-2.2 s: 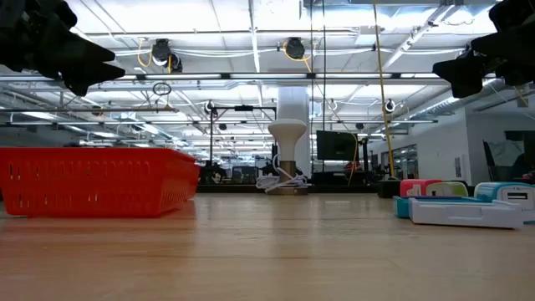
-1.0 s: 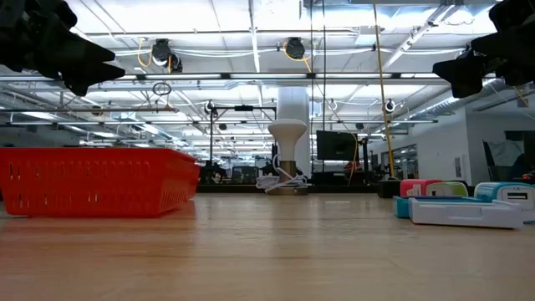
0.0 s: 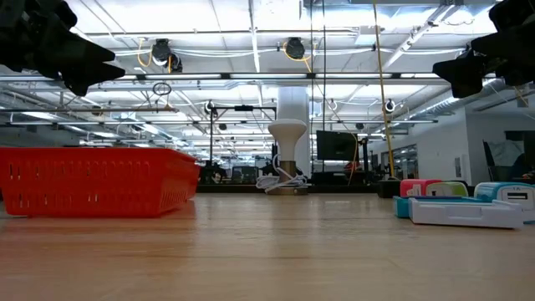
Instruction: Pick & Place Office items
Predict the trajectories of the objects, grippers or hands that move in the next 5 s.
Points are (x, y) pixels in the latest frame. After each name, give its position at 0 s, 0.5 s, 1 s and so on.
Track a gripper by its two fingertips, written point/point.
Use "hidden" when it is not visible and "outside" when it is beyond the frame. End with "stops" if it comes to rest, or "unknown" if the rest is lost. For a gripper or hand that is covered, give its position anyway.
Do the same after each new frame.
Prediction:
robot's right gripper: (475, 76)/(438, 94) (475, 77)/(438, 94) (471, 48)/(436, 77) (434, 39)/(420, 71) (395, 71)/(398, 87) (377, 141)/(381, 141) (387, 157)/(389, 155) (391, 167)/(394, 165) (396, 181)/(400, 179) (424, 171)/(437, 172) (433, 186)/(448, 184)

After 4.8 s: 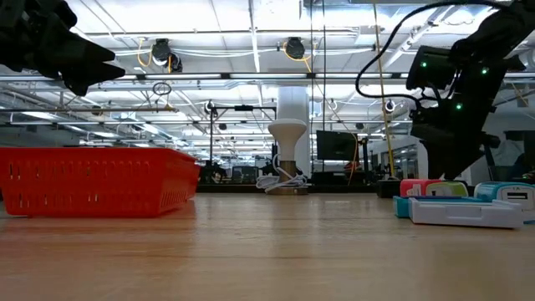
purple and white USB charger: hidden hidden hidden (416, 153) (367, 86) (335, 64) (315, 52) (307, 61) (303, 57) (285, 56) (268, 56)
robot's left gripper: (125, 73)/(116, 59) (125, 73)/(116, 59) (125, 73)/(116, 59) (125, 73)/(116, 59) (126, 72)/(116, 57) (141, 41)/(135, 18) (198, 53)/(201, 33) (285, 49)/(295, 32) (311, 64)/(326, 51) (311, 68)/(321, 59) (278, 55)/(287, 49)
robot's right gripper: (436, 178)/(451, 177) (438, 191)/(452, 189) (441, 190)/(449, 189) (411, 151)/(418, 154) (364, 81)/(364, 90) (333, 60)/(329, 70) (312, 51)/(309, 58) (305, 73)/(308, 70) (309, 69)/(312, 63) (309, 70)/(312, 64) (315, 74)/(324, 70)

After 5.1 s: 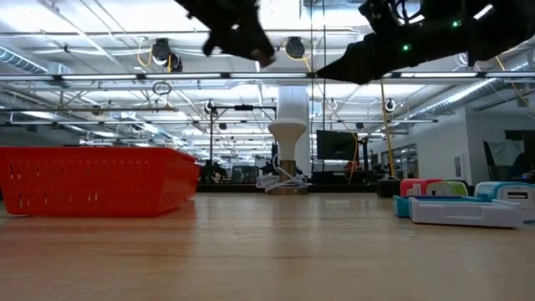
purple and white USB charger: (263, 56) (207, 99) (151, 142) hidden hidden hidden hidden hidden hidden hidden hidden
black USB charger: (390, 189) (390, 189) (390, 189) (390, 189) (390, 189) (390, 189) (390, 189) (390, 189) (386, 189) (377, 189) (368, 189)
robot's left gripper: (260, 58)/(269, 53) (181, 115)/(189, 112) (151, 152)/(159, 151) (153, 170)/(162, 168) (154, 175)/(163, 173) (151, 188)/(161, 187) (148, 191)/(166, 187) (166, 164)/(189, 148) (196, 107)/(208, 81) (203, 114)/(216, 89) (205, 119)/(220, 96)
robot's right gripper: (320, 74)/(328, 71) (341, 60)/(349, 61) (342, 65)/(350, 67) (343, 66)/(351, 68) (343, 66)/(351, 68) (343, 66)/(350, 68) (343, 66)/(350, 68) (343, 70)/(351, 71) (367, 131)/(375, 131) (383, 171)/(399, 172) (356, 165)/(366, 174)

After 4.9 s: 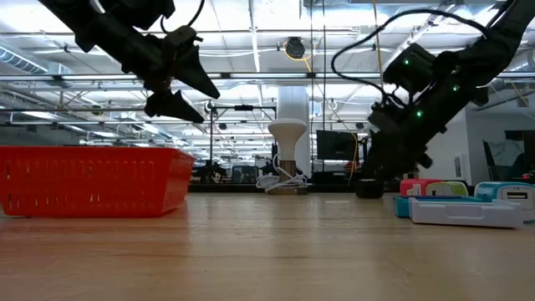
black USB charger: (369, 189) (361, 189) (358, 189) (358, 189) (358, 189) (358, 189) (357, 188) (339, 160) (318, 103) (324, 74) (324, 69)
robot's left gripper: (205, 119)/(219, 97) (206, 118)/(221, 94) (208, 115)/(222, 92) (207, 117)/(222, 93) (207, 116)/(222, 93) (207, 117)/(222, 92) (207, 116)/(222, 93) (206, 116)/(223, 93) (254, 96)/(257, 86) (301, 54)/(301, 64) (317, 54)/(313, 66)
robot's right gripper: (362, 171)/(376, 179) (356, 167)/(367, 171) (370, 180)/(381, 173) (358, 173)/(372, 174) (354, 173)/(368, 174) (353, 161)/(366, 161) (350, 191)/(363, 190) (334, 165)/(338, 167) (318, 95)/(311, 107) (323, 52)/(312, 69) (325, 53)/(314, 70)

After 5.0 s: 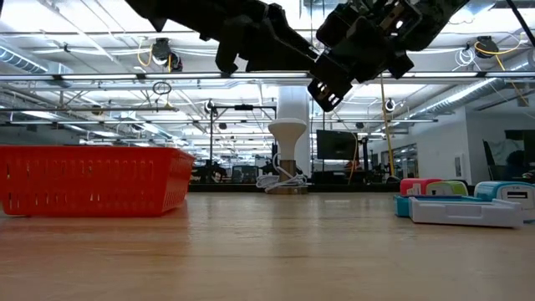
black USB charger: (324, 69) (318, 64) (320, 64) (267, 69) (210, 94) (145, 146) hidden hidden hidden hidden hidden
robot's left gripper: (317, 54)/(313, 66) (317, 55)/(315, 66) (319, 54)/(316, 60) (296, 47)/(296, 53) (188, 94)/(191, 96) (145, 145)/(147, 148) (144, 155)/(147, 158) (139, 168)/(143, 171) (143, 179)/(146, 183) (150, 168)/(150, 173) (223, 100)/(225, 91)
robot's right gripper: (325, 53)/(314, 70) (315, 46)/(304, 62) (321, 46)/(310, 64) (332, 52)/(311, 88) (320, 80)/(308, 112) (319, 82)/(307, 112) (319, 82)/(307, 112) (319, 82)/(307, 112) (319, 81)/(307, 112) (339, 57)/(324, 91) (456, 68)/(428, 109)

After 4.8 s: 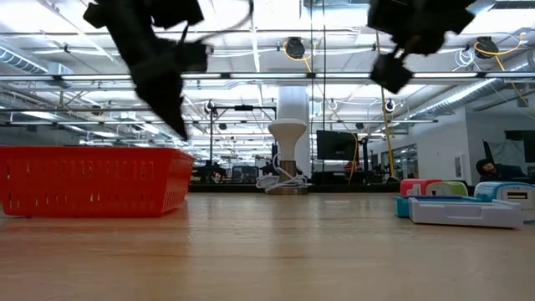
black and white USB charger: (452, 190) (452, 190) hidden hidden hidden (391, 190) (386, 191) (386, 191) (368, 166) (336, 68) (329, 40)
robot's left gripper: (192, 137)/(192, 135) (241, 62)/(246, 45) (241, 63)/(248, 47) (242, 61)/(249, 46) (243, 59)/(250, 43) (243, 59)/(249, 45) (242, 60)/(249, 45) (242, 60)/(249, 46) (242, 60)/(249, 45) (261, 41)/(267, 20) (289, 36)/(297, 15)
robot's right gripper: (412, 31)/(386, 76) (533, 127)/(488, 162) (448, 168)/(429, 179) (401, 162)/(411, 161) (399, 163)/(409, 175) (390, 162)/(401, 171) (379, 176)/(388, 183) (377, 187)/(384, 191) (365, 170)/(368, 174) (326, 55)/(325, 65) (326, 27)/(323, 39)

